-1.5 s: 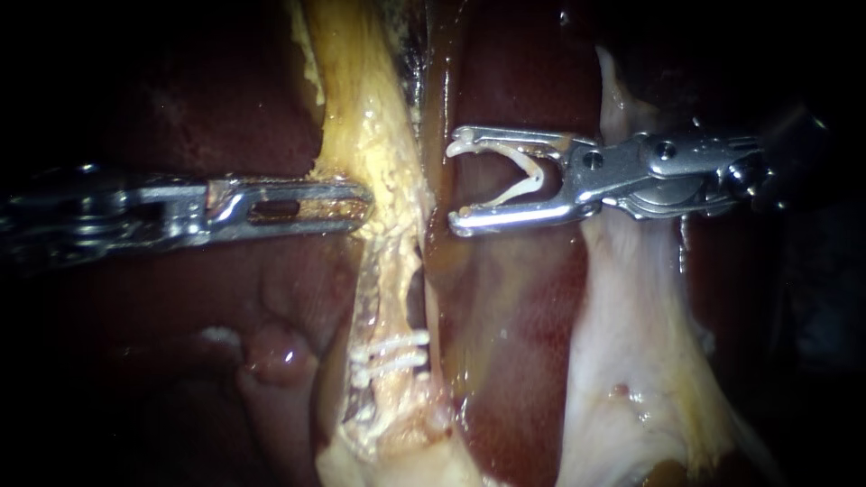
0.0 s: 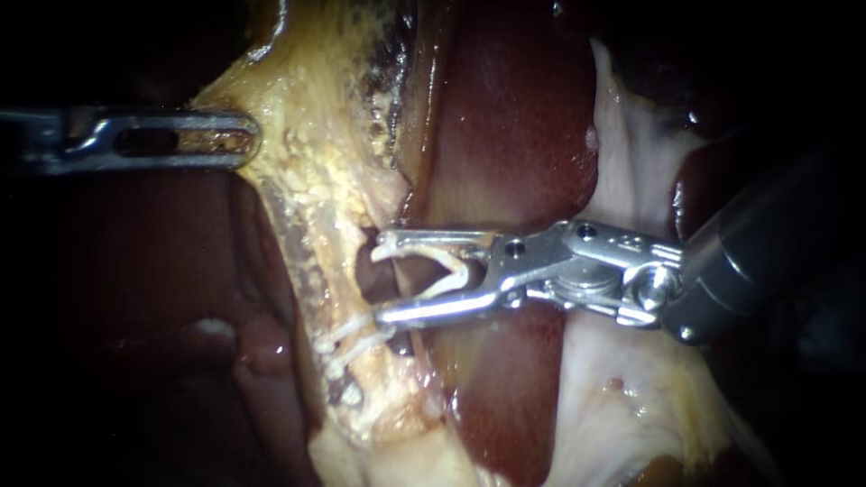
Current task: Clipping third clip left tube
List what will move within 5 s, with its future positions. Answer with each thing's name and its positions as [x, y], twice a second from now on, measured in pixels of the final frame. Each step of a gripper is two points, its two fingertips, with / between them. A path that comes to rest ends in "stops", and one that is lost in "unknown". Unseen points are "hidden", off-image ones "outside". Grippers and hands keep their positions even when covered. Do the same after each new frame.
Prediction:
white surgical clip: [424, 275] [405, 285] [386, 296] [374, 303] [367, 307] [365, 311] [370, 315] [358, 331] [372, 330] [374, 304] [374, 293]
left grasper: [260, 137]/[257, 149] [257, 139]/[254, 151] [254, 141]/[251, 153] [253, 142]/[250, 155] [252, 143]/[249, 155] [250, 141]/[248, 154] [247, 136]/[244, 148] [247, 135]/[244, 147] [244, 134]/[241, 146] [241, 128]/[238, 141] [240, 127]/[237, 140]
right clip applier: [375, 239]/[377, 318] [361, 253]/[360, 327] [348, 266]/[343, 336] [341, 275]/[330, 342] [338, 280]/[322, 347] [338, 285]/[320, 353] [342, 291]/[327, 359] [332, 306]/[310, 375] [344, 307]/[327, 376] [346, 285]/[332, 344] [343, 276]/[333, 331]

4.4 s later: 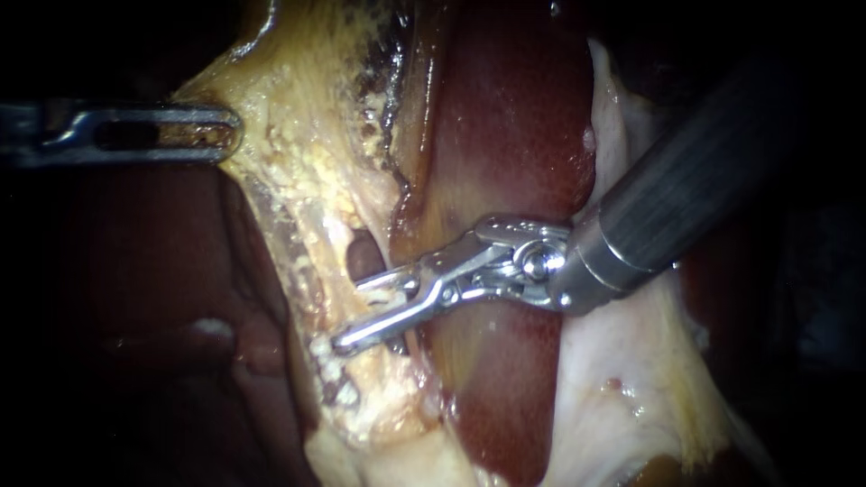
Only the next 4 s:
white surgical clip: [374, 306] [374, 295] [379, 298] [376, 311] [355, 303] [350, 299] [334, 303] [318, 293] [317, 273]
left grasper: [241, 129]/[238, 141] [240, 128]/[237, 140] [238, 128]/[235, 140] [236, 127]/[234, 140] [238, 121]/[236, 134] [239, 119]/[236, 131] [238, 117]/[235, 129] [239, 113]/[237, 125] [241, 110]/[238, 122]
right clip applier: [346, 287]/[332, 346] [344, 277]/[332, 334] [348, 282]/[338, 337] [348, 294]/[335, 350] [329, 287]/[307, 339] [324, 284]/[298, 333] [310, 288]/[280, 331] [295, 281]/[263, 314] [292, 265]/[262, 291]

